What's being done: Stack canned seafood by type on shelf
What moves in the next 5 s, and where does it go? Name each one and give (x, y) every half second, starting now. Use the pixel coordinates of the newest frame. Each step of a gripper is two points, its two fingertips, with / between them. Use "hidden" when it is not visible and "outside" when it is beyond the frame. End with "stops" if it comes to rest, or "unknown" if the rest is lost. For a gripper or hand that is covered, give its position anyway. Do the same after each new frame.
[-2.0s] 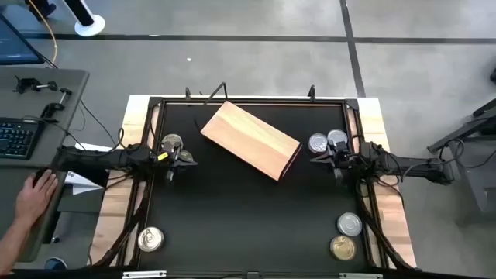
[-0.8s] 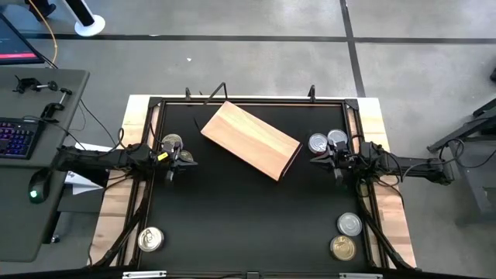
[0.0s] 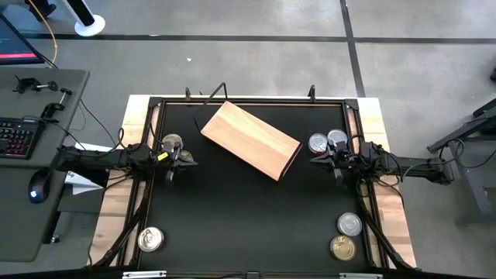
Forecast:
gold can: (182, 161) (182, 161) (182, 161) (182, 161) (182, 161) (182, 161) hidden hidden hidden (246, 202) (246, 202)
left gripper: (198, 163)/(198, 164) (198, 163)/(198, 164) (193, 151)/(194, 154) (189, 140)/(190, 143) (198, 133)/(199, 143) (191, 147)/(184, 170) (186, 151)/(179, 170) (208, 166)/(200, 184) (231, 180)/(221, 198) (247, 192)/(236, 206) (236, 188)/(233, 191)
right gripper: (310, 160)/(310, 161) (310, 160)/(310, 161) (310, 160)/(310, 161) (310, 160)/(310, 161) (310, 160)/(310, 161) (310, 160)/(310, 161) (310, 160)/(310, 161) (311, 156)/(311, 158) (312, 152)/(312, 155) (310, 155)/(310, 157) (295, 180)/(296, 183)

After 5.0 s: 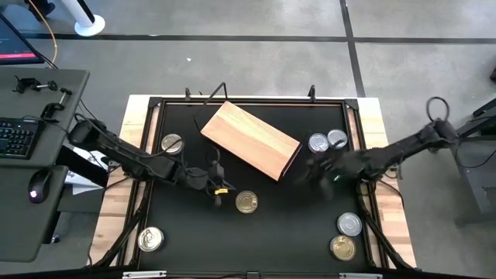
left gripper: (236, 188)/(233, 191) (238, 194)/(233, 201) (241, 195)/(234, 207) (240, 195)/(234, 207) (240, 195)/(233, 207) (230, 196)/(226, 205) (219, 198)/(216, 202) (212, 199)/(211, 202) (211, 199)/(209, 201) (218, 191)/(217, 193) (219, 189)/(219, 191)
right gripper: (295, 180)/(296, 183) (263, 209)/(267, 218) (246, 195)/(253, 215) (244, 193)/(250, 213) (241, 192)/(248, 211) (244, 190)/(250, 208) (247, 187)/(254, 206) (250, 184)/(255, 202) (244, 174)/(248, 193) (254, 141)/(255, 161) (260, 134)/(260, 154)

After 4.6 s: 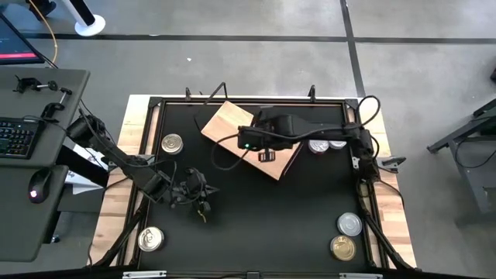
left gripper: (219, 189)/(219, 191) (219, 190)/(219, 191) (219, 190)/(219, 192) (219, 191)/(219, 192) (219, 191)/(219, 193) (219, 193)/(219, 194) (219, 191)/(219, 193) (219, 191)/(219, 192) (221, 188)/(221, 190) (226, 182)/(226, 184) (229, 186)/(229, 188)
right gripper: (257, 133)/(257, 153) (261, 134)/(260, 154) (264, 134)/(262, 155) (265, 133)/(262, 155) (267, 131)/(261, 156) (269, 132)/(261, 156) (270, 138)/(265, 157) (274, 139)/(270, 160) (289, 134)/(286, 158) (322, 133)/(323, 157) (319, 131)/(320, 157)

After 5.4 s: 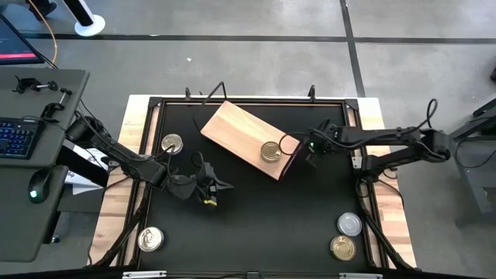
red can with silver lid: hidden hidden hidden hidden (315, 161) (318, 173) (304, 199) (275, 214) (241, 206) stops
left gripper: (234, 186)/(233, 188) (233, 188)/(233, 190) (233, 188)/(233, 190) (233, 188)/(233, 190) (233, 189)/(233, 190) (233, 191)/(233, 193) (228, 197)/(227, 199) (225, 205)/(225, 206) (229, 204)/(226, 210) (236, 199)/(231, 213) (237, 198)/(231, 214)
right gripper: (317, 133)/(319, 154) (315, 135)/(319, 154) (315, 141)/(319, 160) (313, 145)/(318, 165) (313, 151)/(318, 171) (314, 164)/(321, 182) (299, 190)/(309, 208) (269, 205)/(280, 224) (240, 195)/(248, 215) stops

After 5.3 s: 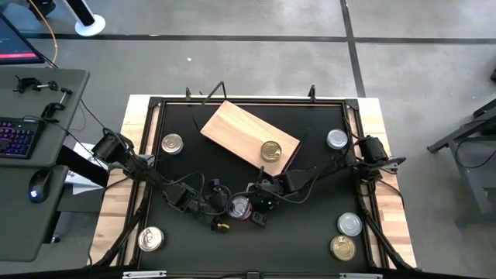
red can with silver lid: (240, 208) (237, 208) (232, 205) (227, 206) (228, 205) (228, 205) (228, 204) (228, 198) (226, 168) (224, 137) (222, 120)
left gripper: (236, 198)/(230, 214) (234, 198)/(228, 214) (227, 195)/(220, 211) (215, 190)/(207, 208) (219, 191)/(209, 211) (225, 193)/(213, 214) (231, 194)/(219, 214) (232, 189)/(223, 207) (228, 160)/(223, 178) (224, 131)/(224, 149) (220, 113)/(223, 132)
right gripper: (242, 197)/(249, 216) (240, 197)/(247, 216) (240, 191)/(248, 212) (251, 181)/(258, 202) (273, 176)/(278, 191) (290, 172)/(294, 182) (289, 172)/(293, 182) (288, 173)/(292, 182) (284, 177)/(286, 184) (279, 182)/(281, 186) (277, 185)/(277, 187)

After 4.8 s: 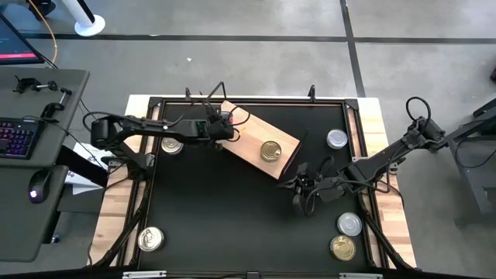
shiny pale gold can: (150, 239) (150, 239) (150, 239) (150, 239) (150, 239) hidden hidden (234, 206) stops
left gripper: (221, 113)/(224, 132) (219, 112)/(222, 132) (217, 109)/(219, 136) (195, 162)/(186, 181) (172, 214)/(152, 225) (166, 232)/(145, 241) (192, 219)/(175, 233) (237, 196)/(227, 215) (235, 194)/(225, 215) (232, 193)/(222, 215) (230, 193)/(222, 214)
right gripper: (277, 184)/(277, 187) (277, 186)/(277, 188) (277, 187)/(277, 189) (277, 184)/(277, 187) (277, 182)/(277, 184) (283, 190)/(283, 193) (295, 214)/(297, 218) (274, 223)/(277, 231) (259, 211)/(264, 225) (245, 198)/(251, 219) (237, 195)/(244, 219)

